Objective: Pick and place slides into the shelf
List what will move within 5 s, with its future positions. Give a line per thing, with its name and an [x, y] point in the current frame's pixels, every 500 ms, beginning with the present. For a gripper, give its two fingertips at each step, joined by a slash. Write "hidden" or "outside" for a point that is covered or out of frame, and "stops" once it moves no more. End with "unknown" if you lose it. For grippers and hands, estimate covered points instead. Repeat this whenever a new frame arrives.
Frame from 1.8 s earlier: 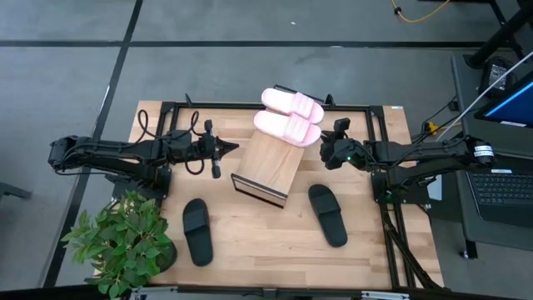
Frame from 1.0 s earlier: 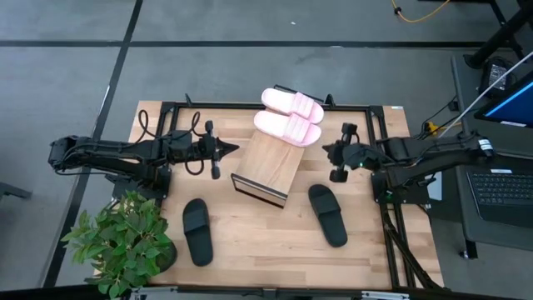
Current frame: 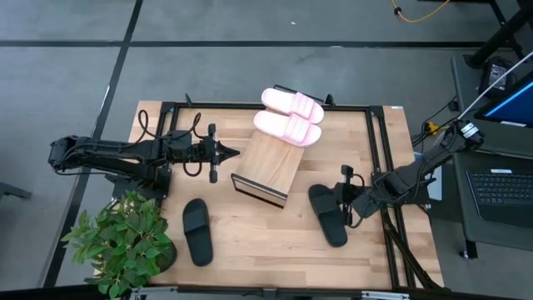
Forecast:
black slide sandal: [328, 215] [328, 215] [328, 215] [328, 215] [328, 215] [328, 215] [330, 214] [329, 208] [323, 192] [314, 174] [306, 164]
robot's left gripper: [240, 153]/[240, 153] [240, 153]/[240, 153] [240, 153]/[240, 153] [239, 153]/[239, 153] [239, 156]/[239, 156] [239, 165]/[239, 165] stops
robot's right gripper: [322, 194]/[322, 194] [325, 203]/[325, 203] [333, 214]/[333, 214] [334, 215]/[334, 210] [333, 214]/[334, 207] [330, 210]/[331, 204] [330, 205]/[330, 205] [336, 193]/[336, 192] [327, 180]/[327, 180] [320, 163]/[320, 163] [310, 156]/[310, 155]

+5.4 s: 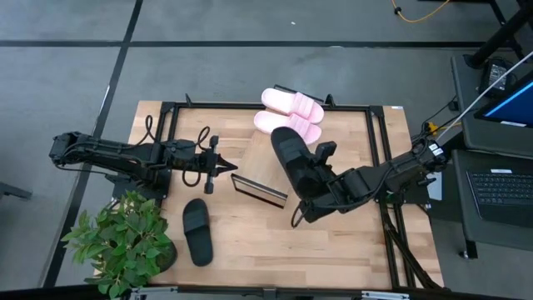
black slide sandal: [296, 162] [297, 159] [297, 157] [289, 158] [284, 157] [280, 153] [278, 153] [277, 152] stops
robot's right gripper: [301, 152]/[301, 152] [305, 145]/[305, 144] [301, 150]/[301, 149] [290, 147]/[290, 147] [282, 143]/[282, 143] [277, 142]/[277, 141] [273, 144]/[273, 143] [274, 142]/[274, 141] stops

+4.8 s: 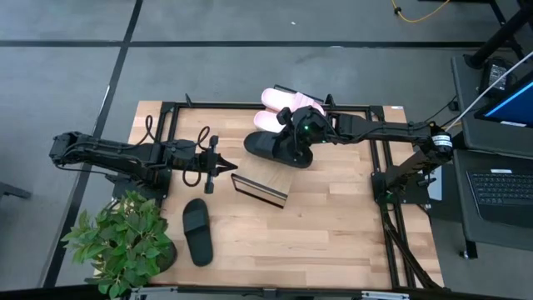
robot's right gripper: [274, 139]/[274, 138] [276, 140]/[274, 138] [276, 140]/[274, 138] [275, 139]/[273, 137] [276, 135]/[274, 132] [277, 136]/[276, 133] [278, 136]/[276, 134] [279, 139]/[276, 131] [281, 141]/[277, 132] [285, 137]/[282, 128] [292, 139]/[291, 131]

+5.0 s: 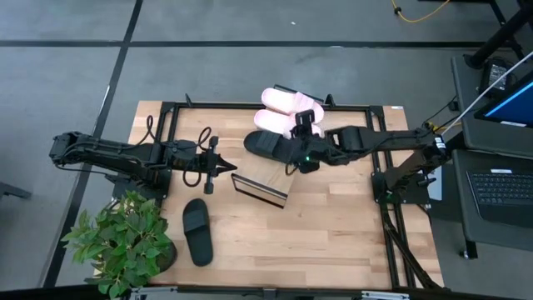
robot's left gripper: [237, 168]/[237, 168] [236, 173]/[236, 173] [219, 184]/[219, 184] [200, 189]/[200, 189] [194, 201]/[194, 201] [193, 203]/[193, 203] [192, 204]/[192, 204] [194, 200]/[193, 203] [192, 203]/[191, 208] [195, 204]/[194, 210] [194, 207]/[193, 213]
robot's right gripper: [292, 139]/[291, 131] [299, 169]/[299, 168] [305, 186]/[305, 186] [304, 188]/[304, 187] [301, 188]/[301, 188] [295, 189]/[295, 189] [292, 191]/[292, 191] stops

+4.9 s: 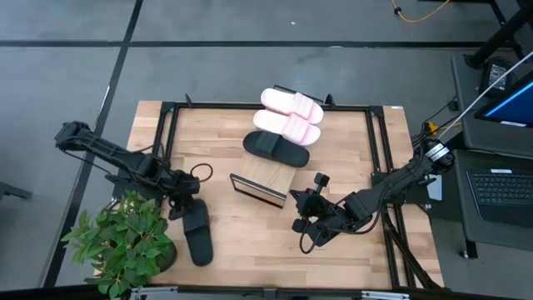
black slide sandal: [197, 232] [197, 232] [198, 236] [198, 239] [198, 243] [198, 245] [199, 245] [199, 247] [206, 240] [225, 221] [233, 212]
robot's left gripper: [194, 206]/[193, 212] [193, 212]/[192, 218] [192, 217]/[190, 223] [192, 219]/[190, 225] [189, 226]/[188, 232] [192, 228]/[190, 233] [194, 227]/[193, 230] [193, 229]/[193, 229] [200, 226]/[200, 226] [211, 215]/[211, 215] [215, 208]/[215, 208]
robot's right gripper: [291, 192]/[291, 191] [290, 192]/[291, 191] [290, 192]/[291, 191] [290, 192]/[291, 191] [290, 193]/[291, 191] [290, 193]/[291, 191] [290, 193]/[291, 191] [290, 193]/[291, 191] [292, 192]/[292, 191] [295, 193]/[296, 193] [305, 199]/[305, 199]

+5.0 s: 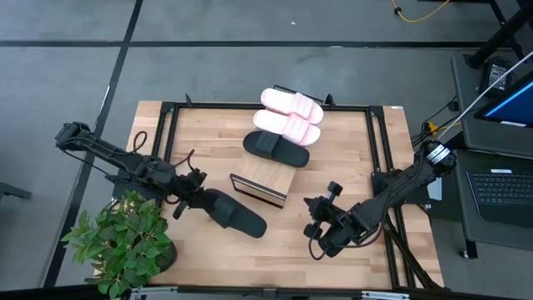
black slide sandal: [233, 212] [242, 194] [244, 165] [251, 160] [253, 162] [256, 163] [258, 166] [260, 168] [260, 167] [263, 170] [266, 173]
robot's left gripper: [215, 208]/[215, 208] [218, 193]/[218, 193] [223, 166]/[223, 166] [233, 161]/[233, 161] [238, 162]/[238, 162] [238, 156]/[238, 156] [242, 161]/[242, 161] [243, 162]/[243, 162] [243, 161]/[243, 161] [246, 167]/[246, 167] [248, 167]/[248, 167]

